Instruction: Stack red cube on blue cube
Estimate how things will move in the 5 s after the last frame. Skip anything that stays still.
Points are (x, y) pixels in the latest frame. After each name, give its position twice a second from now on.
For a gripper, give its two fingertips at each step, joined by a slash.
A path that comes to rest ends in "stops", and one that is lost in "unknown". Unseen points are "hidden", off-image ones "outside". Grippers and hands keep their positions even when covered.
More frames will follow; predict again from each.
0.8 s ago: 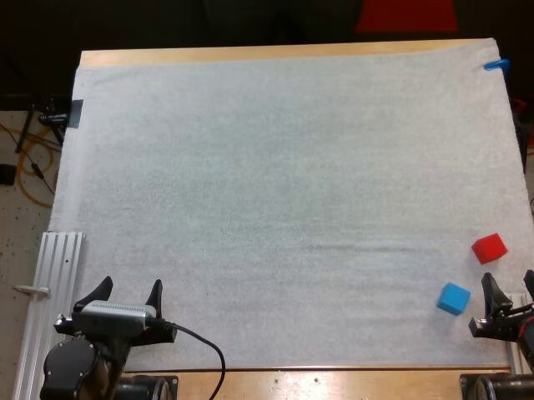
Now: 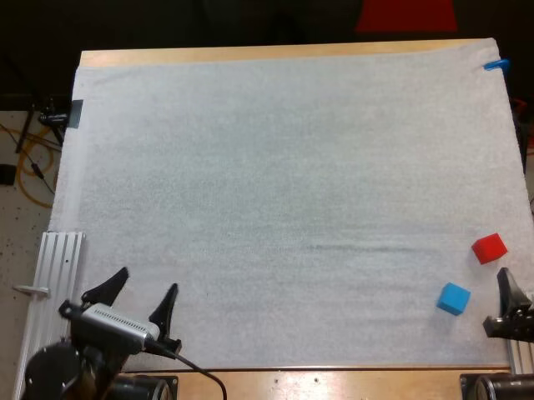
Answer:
red cube: (489, 248) (489, 248) (489, 248) (489, 248) (489, 248) (489, 248) (490, 249) (496, 242) (487, 258) (478, 273) (470, 288)
robot's left gripper: (156, 296)/(141, 267) (206, 304)/(213, 271) (235, 332)/(255, 304) (236, 332)/(255, 304) (236, 332)/(255, 304) (236, 332)/(255, 304) (236, 332)/(255, 304) (236, 332)/(255, 304) (236, 332)/(255, 304) (237, 330)/(256, 302) (239, 326)/(258, 299)
robot's right gripper: (526, 286)/(531, 262) outside (532, 269)/(530, 229) (505, 237)/(492, 194) (518, 237)/(507, 196) (500, 246)/(489, 209) (492, 257)/(482, 232) (498, 246)/(490, 224) (514, 248)/(508, 221) (481, 275)/(472, 250) (472, 291)/(463, 267)

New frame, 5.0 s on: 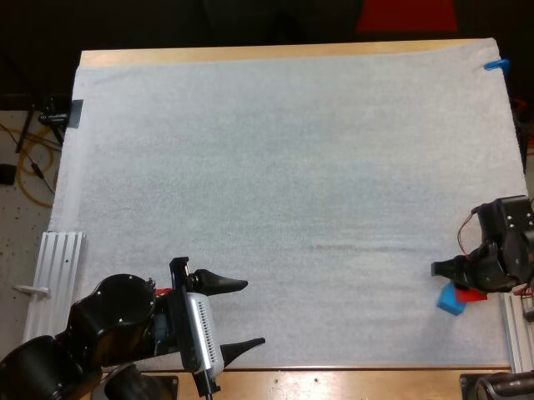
robot's left gripper: (239, 326)/(258, 299) (240, 326)/(258, 299) (240, 326)/(258, 299) (240, 326)/(258, 299) (233, 304)/(250, 275) (161, 202)/(152, 164) (135, 215)/(116, 180) (134, 283)/(112, 264) (150, 296)/(134, 269) (155, 296)/(141, 267) (155, 296)/(141, 267)
robot's right gripper: (472, 291)/(463, 267) (464, 291)/(455, 267) (463, 296)/(452, 271) (465, 296)/(451, 262) (473, 251)/(460, 215) (508, 208)/(504, 170) outside outside (530, 288)/(532, 264) (515, 290)/(516, 264) (515, 290)/(516, 264)

